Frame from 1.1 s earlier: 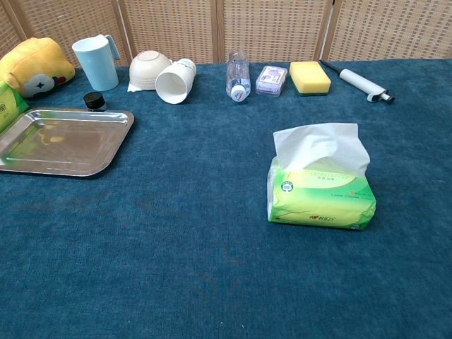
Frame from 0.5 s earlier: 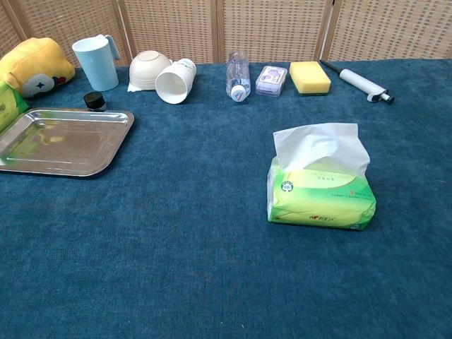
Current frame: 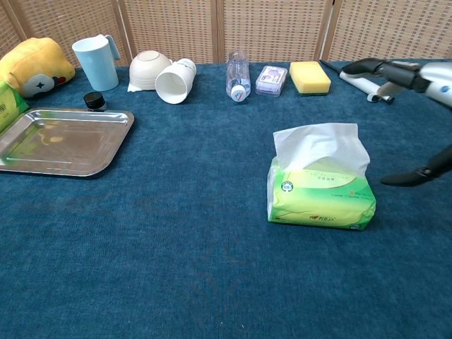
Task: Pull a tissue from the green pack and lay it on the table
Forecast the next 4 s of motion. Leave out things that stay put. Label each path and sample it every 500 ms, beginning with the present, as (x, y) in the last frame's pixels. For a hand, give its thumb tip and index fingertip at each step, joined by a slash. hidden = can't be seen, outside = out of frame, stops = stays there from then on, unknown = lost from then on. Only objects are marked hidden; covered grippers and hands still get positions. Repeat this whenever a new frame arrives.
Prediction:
white tissue sheet: (321, 153) (320, 152) (311, 118) (252, 68) (168, 100) (175, 207) (184, 264) stops
five-fingered robot hand: (381, 181)/(343, 69) (337, 175)/(315, 124) (315, 107)/(315, 89) (253, 46)/(255, 28) (174, 99)/(162, 61) (184, 187)/(125, 87) (283, 141)/(222, 34) (407, 107)/(378, 0) outside

